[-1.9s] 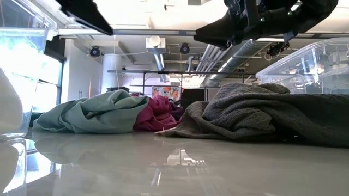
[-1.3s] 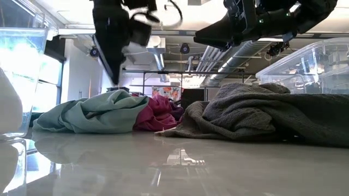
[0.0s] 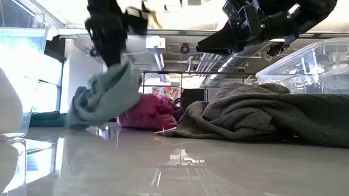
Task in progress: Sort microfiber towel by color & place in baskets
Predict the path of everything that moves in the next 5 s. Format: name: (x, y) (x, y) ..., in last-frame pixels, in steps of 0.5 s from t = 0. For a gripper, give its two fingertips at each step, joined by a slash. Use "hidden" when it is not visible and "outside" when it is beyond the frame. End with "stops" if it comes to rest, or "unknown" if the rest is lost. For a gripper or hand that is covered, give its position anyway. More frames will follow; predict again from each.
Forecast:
pale sage-green towel: (106, 97) (107, 57) (112, 14) hidden hidden hidden (15, 26) (16, 28) (16, 30) stops
robot's left gripper: (118, 79)/(118, 79) outside outside outside outside outside outside outside outside outside outside
robot's right gripper: (198, 44)/(197, 47) (198, 42)/(196, 46) (198, 42)/(196, 46) (198, 41)/(196, 44) (196, 35)/(194, 38) stops

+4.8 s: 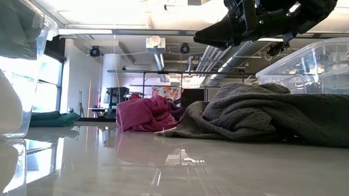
pale sage-green towel: (16, 30) (11, 29) (5, 29) (7, 34) (11, 41) (15, 49) (16, 48) (16, 45) (16, 42) (15, 46) (9, 49)
robot's right gripper: (196, 35)/(194, 38) (195, 31)/(194, 35) (196, 32)/(194, 36) (196, 32)/(194, 36) (196, 32)/(194, 36) (195, 32)/(194, 35) (195, 30)/(193, 33) (194, 19)/(193, 23) (192, 7)/(191, 15) (174, 2)/(175, 11) outside/(174, 8)

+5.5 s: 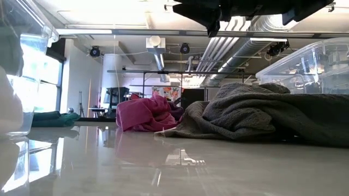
clear plastic bin with white cloth: (21, 68) (22, 68) (11, 59) stops
robot's left gripper: outside (72, 46)/(71, 43) (75, 9)/(74, 4) (126, 53)/(126, 52) (141, 59)/(141, 59) (147, 84)/(148, 84) (150, 74)/(151, 75) (150, 72)/(151, 73) (150, 71)/(152, 72) (150, 70)/(151, 70) (161, 55)/(163, 54)
robot's right gripper: outside/(175, 7) outside/(176, 2) outside/(179, 5) (196, 38)/(194, 43) (183, 74)/(183, 75) (185, 63)/(184, 69) outside outside outside outside outside

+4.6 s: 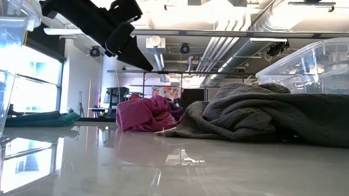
lime green towel: hidden (337, 66) (278, 101) (232, 79) (186, 58) (169, 64) (142, 69) (98, 24) hidden hidden hidden
robot's left gripper: (150, 69)/(151, 70) (170, 41)/(170, 40) outside (182, 32)/(183, 32) (179, 43)/(180, 44) (178, 46)/(179, 47) (150, 60)/(150, 60) outside outside outside outside
robot's right gripper: outside outside (202, 46)/(202, 46) (177, 34)/(177, 34) outside outside (176, 18)/(176, 22) (180, 21)/(177, 29) (180, 20)/(177, 28) (178, 21)/(175, 27) (176, 24)/(174, 29)

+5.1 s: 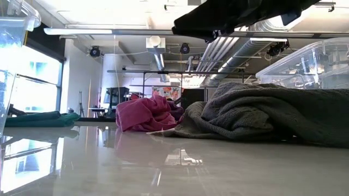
dark teal folded towel: (43, 119) (43, 119) (43, 119) (43, 119) (43, 119) (43, 119) (43, 119) (43, 119) (43, 119) (53, 121) (121, 88)
robot's left gripper: outside outside outside outside outside outside (70, 23)/(71, 23) (59, 84)/(60, 84) (57, 110)/(61, 112) (69, 128)/(70, 129) (131, 76)/(131, 76)
robot's right gripper: (177, 24)/(174, 30) (179, 31)/(177, 36) (181, 35)/(178, 40) (181, 35)/(178, 40) (180, 35)/(178, 40) (181, 36)/(178, 41) (181, 36)/(179, 41) (181, 37)/(179, 42) (178, 51)/(176, 56) (182, 59)/(180, 63) (186, 65)/(184, 69)

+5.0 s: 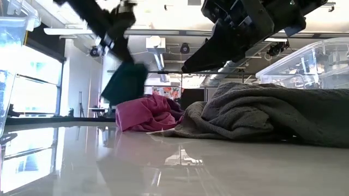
dark teal folded towel: (125, 86) (145, 63) (171, 57) (176, 58) (168, 47) (177, 35) (230, 15) (301, 43) hidden hidden hidden
robot's left gripper: (134, 69)/(134, 69) (148, 36)/(148, 36) (169, 29)/(169, 29) (171, 34)/(171, 34) (173, 25)/(173, 25) (173, 17)/(173, 9) (168, 27)/(169, 19) (171, 41)/(173, 34) (175, 43)/(176, 35) (175, 43)/(176, 36) (145, 30)/(149, 28)
robot's right gripper: (186, 65)/(183, 69) (180, 6)/(176, 13) (200, 36)/(199, 39) (191, 40)/(195, 43) (169, 36)/(173, 42) (168, 36)/(168, 37) outside (316, 44)/(317, 44) (321, 58)/(326, 59) (251, 10)/(254, 19) (178, 63)/(181, 64)

